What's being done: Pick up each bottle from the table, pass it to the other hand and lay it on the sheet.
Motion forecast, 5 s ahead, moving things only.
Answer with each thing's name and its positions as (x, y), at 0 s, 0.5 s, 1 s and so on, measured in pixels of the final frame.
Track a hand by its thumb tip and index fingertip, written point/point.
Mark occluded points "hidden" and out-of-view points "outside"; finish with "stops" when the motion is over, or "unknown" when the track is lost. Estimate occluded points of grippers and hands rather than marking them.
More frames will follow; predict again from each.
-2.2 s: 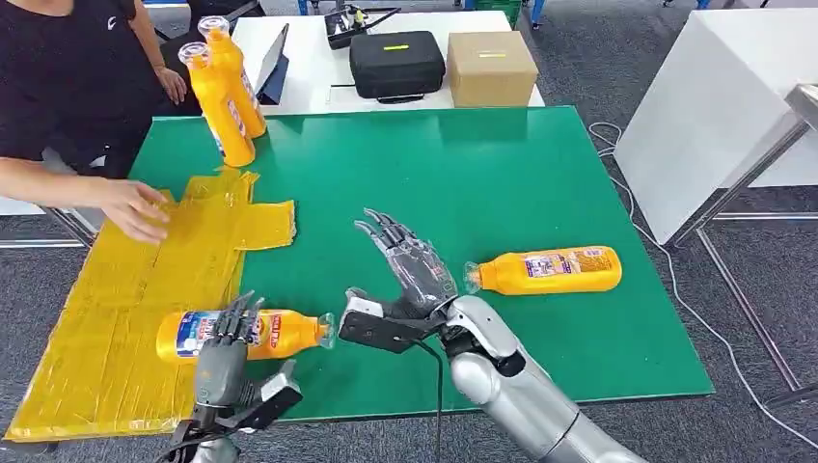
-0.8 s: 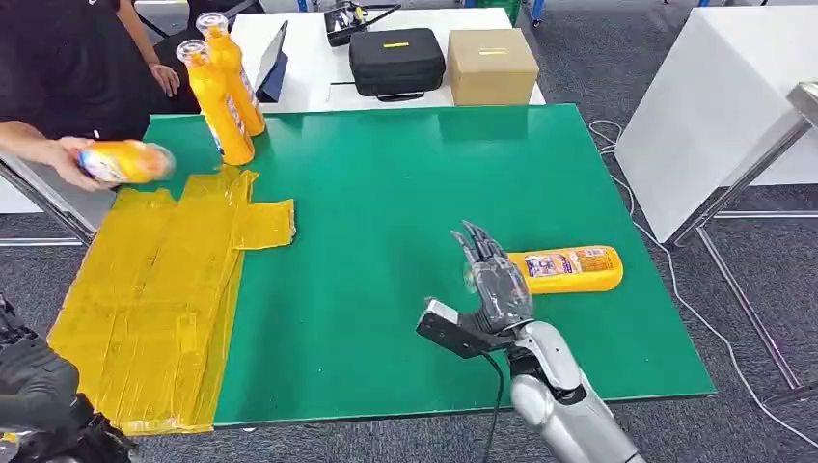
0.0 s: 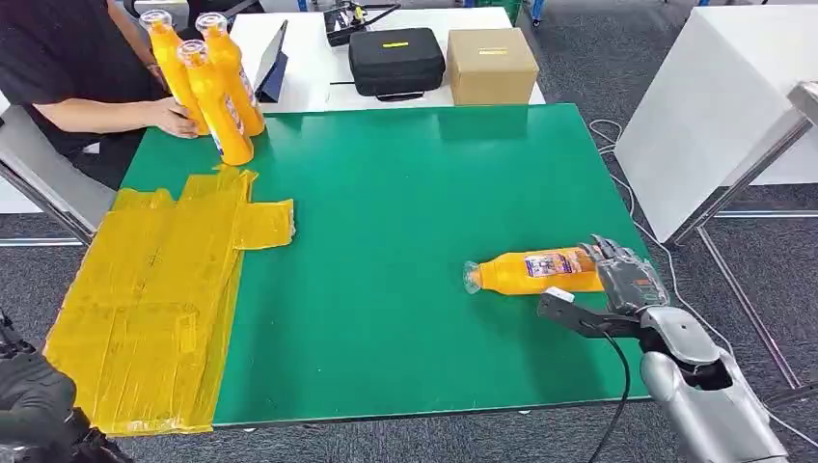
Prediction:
left robot hand: (67, 382) (68, 385) (70, 380) (70, 380) (71, 378) (70, 380) (66, 391) (64, 397) stops
right robot hand: (552, 293)/(580, 244) (566, 295)/(594, 249) (543, 278)/(579, 228) (510, 278)/(534, 234) (502, 279)/(526, 235) (507, 279)/(526, 233) (534, 276)/(548, 232) (552, 277)/(564, 234) (556, 278)/(567, 234) (554, 277)/(566, 234) (546, 275)/(557, 235)
human hand on the left: (185, 109)/(197, 125) (156, 78)/(165, 86) outside outside outside outside outside outside outside outside outside

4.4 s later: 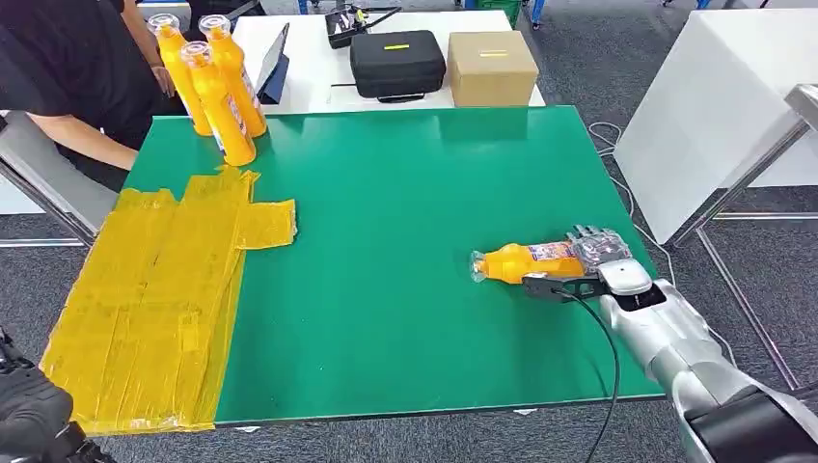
orange bottle with clear cap: (552, 261) (542, 259) (532, 258) (472, 243) (407, 225) (342, 203) (278, 179) (213, 155) (176, 229) (173, 238) (157, 254)
left robot hand: (64, 397) (63, 401) (62, 405) (63, 410) (85, 400) (124, 368) (163, 327) (203, 287) (202, 279) stops
right robot hand: (556, 278)/(567, 234) (548, 275)/(559, 235) (540, 273)/(550, 236) (489, 263)/(494, 221) (435, 251)/(436, 202) (380, 236)/(379, 184) (326, 219)/(326, 164) (271, 201)/(272, 145) (236, 272)/(240, 210) (226, 283)/(235, 220) (214, 292)/(225, 228)

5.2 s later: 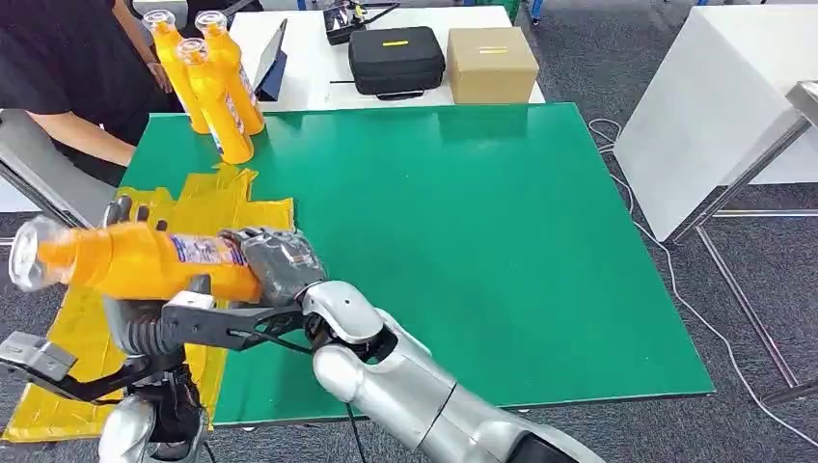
orange bottle with clear cap: (152, 263) (141, 275) (137, 278) (134, 281) (134, 284) (136, 287) (137, 289) (138, 283) (138, 269) (156, 273) (181, 301)
left robot hand: (201, 278) (182, 278) (171, 281) (161, 285) (158, 289) (159, 293) (161, 298) (171, 289) (188, 271) (206, 275) (242, 304)
right robot hand: (212, 298)/(221, 233) (201, 315)/(210, 247) (197, 318)/(204, 248) (193, 321)/(199, 250) (200, 319)/(206, 245) (214, 314)/(221, 235) (228, 309)/(236, 225) (262, 290)/(269, 201) (309, 263)/(315, 168) (311, 266)/(315, 177) (302, 278)/(303, 192)

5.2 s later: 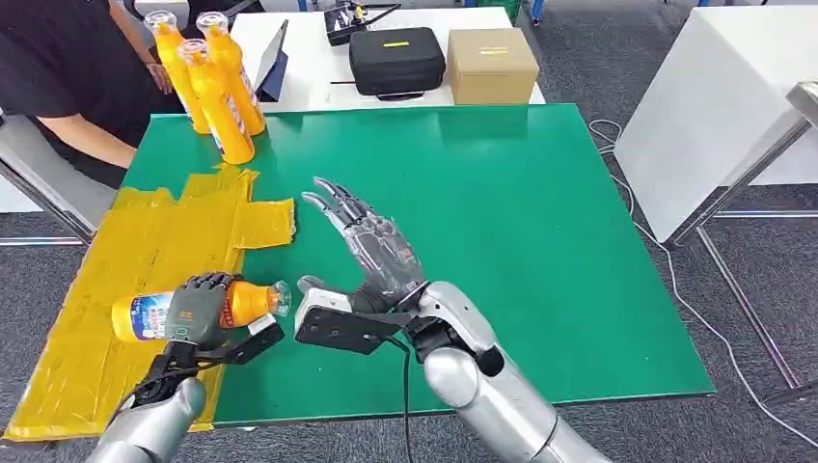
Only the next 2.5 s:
orange bottle with clear cap: (197, 311) (219, 303) stops
left robot hand: (256, 325) (274, 325) (275, 326) (233, 303) (191, 280) (157, 262)
right robot hand: (302, 281)/(303, 194) (289, 293)/(284, 203) (285, 290)/(281, 202) (329, 268)/(325, 177) (373, 245)/(369, 151) (408, 226)/(404, 130)

